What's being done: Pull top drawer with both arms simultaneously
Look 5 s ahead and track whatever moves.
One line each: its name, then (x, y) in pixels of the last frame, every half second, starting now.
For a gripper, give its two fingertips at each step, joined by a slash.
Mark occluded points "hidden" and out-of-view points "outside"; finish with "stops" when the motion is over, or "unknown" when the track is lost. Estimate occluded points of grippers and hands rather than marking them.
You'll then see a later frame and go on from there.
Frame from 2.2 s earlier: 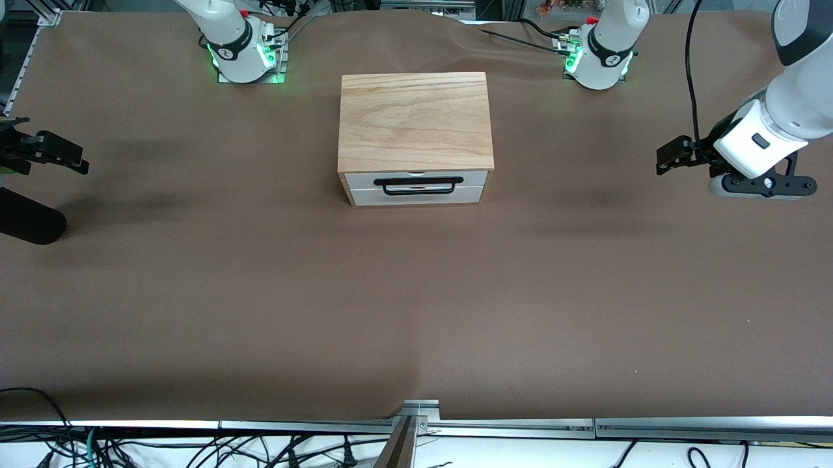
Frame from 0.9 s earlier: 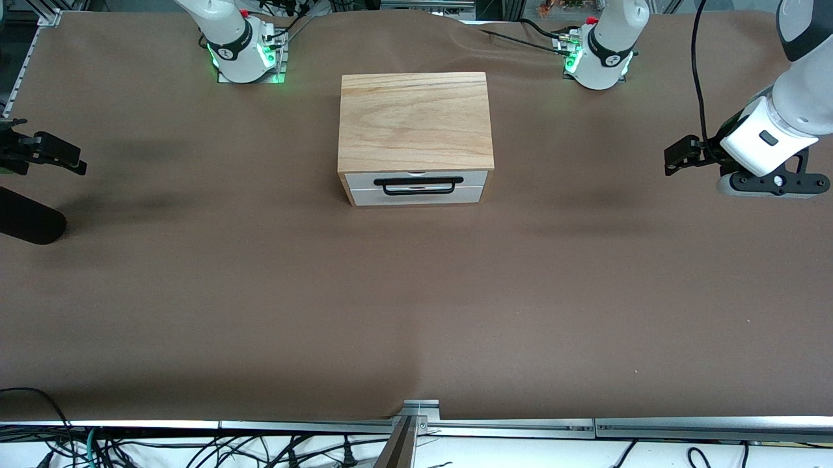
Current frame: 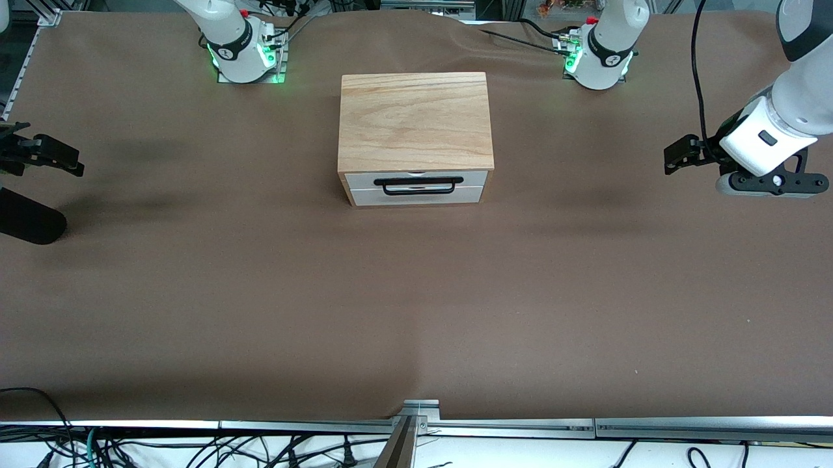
robot's left gripper: (667, 169)/(718, 171) (667, 167)/(718, 170) (666, 166)/(717, 168) (661, 171)/(710, 173) (633, 201)/(677, 203) (601, 214)/(639, 215) (546, 211)/(579, 213) (505, 210)/(525, 216) (468, 202)/(475, 215) (458, 188)/(457, 206) (447, 184)/(445, 198)
robot's right gripper: (24, 171)/(79, 171) (27, 172)/(81, 173) (62, 189)/(111, 188) (158, 206)/(187, 200) (226, 230)/(243, 224) (287, 236)/(292, 226) (336, 229)/(339, 216) (366, 219)/(367, 203) (385, 209)/(387, 190) (390, 199)/(391, 180) (394, 195)/(396, 179)

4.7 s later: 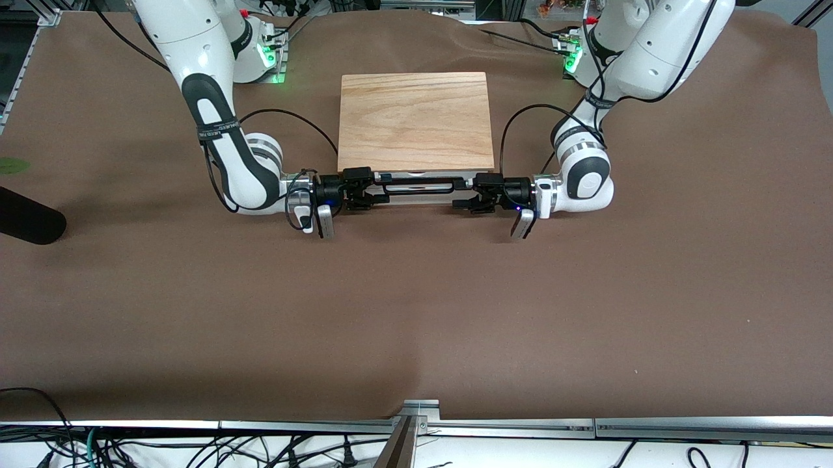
robot's left gripper: (454, 186)/(452, 204) (445, 184)/(443, 197) (440, 185)/(439, 191) (440, 187)/(439, 190) (440, 187)/(439, 190) (440, 187)/(439, 190) (440, 187)/(439, 190) (440, 187)/(439, 190) (440, 187)/(439, 190) (440, 191)/(440, 194) (441, 200)/(441, 203)
robot's right gripper: (392, 197)/(394, 178) (395, 194)/(397, 181) (390, 198)/(391, 185) (392, 194)/(393, 181) (393, 193)/(394, 180) (395, 192)/(395, 181) (396, 188)/(397, 181) (396, 189)/(396, 184) (396, 188)/(396, 184) (396, 193)/(397, 189) (397, 203)/(397, 199)

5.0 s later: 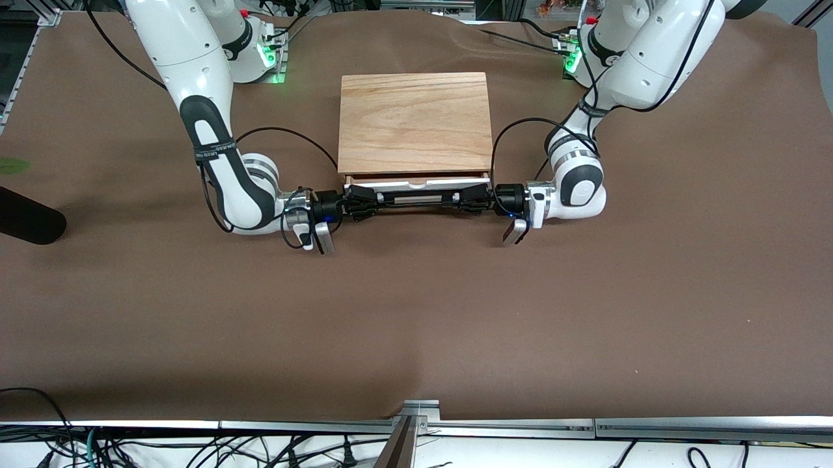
wooden drawer with white front and black handle: (416, 149) (417, 164) (418, 179) (418, 192) (418, 198) stops
robot's left gripper: (441, 199)/(441, 202) (442, 213)/(442, 215) (444, 228)/(443, 230) (445, 242)/(445, 244) (444, 248)/(444, 250) (459, 245)/(459, 248) (477, 244)/(475, 250) (536, 244)/(540, 252) (598, 202)/(624, 215) (659, 154)/(703, 165) (694, 141)/(745, 149)
robot's right gripper: (397, 202)/(397, 198) (398, 215)/(397, 212) (398, 231)/(398, 228) (398, 246)/(398, 243) (398, 252)/(398, 249) (355, 286)/(355, 279) (310, 293)/(319, 280) (211, 279)/(234, 261) (124, 235)/(164, 225) (74, 220)/(127, 213) (8, 175)/(64, 175)

